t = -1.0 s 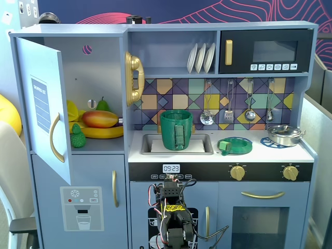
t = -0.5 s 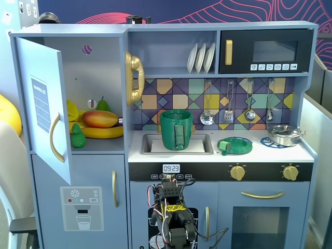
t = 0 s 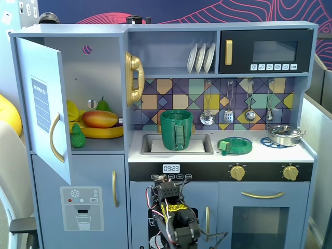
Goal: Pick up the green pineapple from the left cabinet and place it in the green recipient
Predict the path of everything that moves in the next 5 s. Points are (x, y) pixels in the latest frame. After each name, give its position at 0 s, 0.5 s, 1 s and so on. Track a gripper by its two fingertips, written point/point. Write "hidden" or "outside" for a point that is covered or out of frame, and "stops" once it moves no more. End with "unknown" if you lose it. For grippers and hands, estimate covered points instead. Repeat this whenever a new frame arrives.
green toy pineapple: (78, 136) (78, 136) (78, 136) (78, 136) (78, 136) (78, 136) (78, 136) (78, 136) (79, 137) (94, 128) (118, 112)
gripper: (166, 226)/(166, 226) (118, 183)/(106, 189) (106, 147)/(92, 154) (100, 134)/(82, 141) (95, 129)/(74, 137) (93, 126)/(71, 133) (87, 127)/(65, 135) (82, 125)/(61, 132) (78, 127)/(73, 129) (84, 117)/(80, 119) (120, 98)/(115, 100)

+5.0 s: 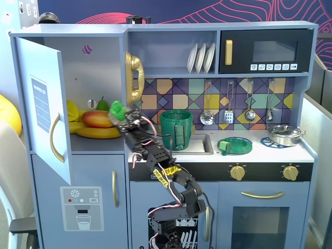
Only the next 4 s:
green toy pineapple: (118, 112) (151, 100) (169, 93) hidden hidden hidden hidden hidden hidden
gripper: (120, 98)/(115, 100) (155, 87)/(150, 89) (174, 82)/(170, 83) (179, 93)/(175, 93) (179, 93)/(175, 94) (181, 93)/(169, 94) (181, 93)/(157, 93) (180, 100)/(156, 99) (172, 164)/(168, 164)

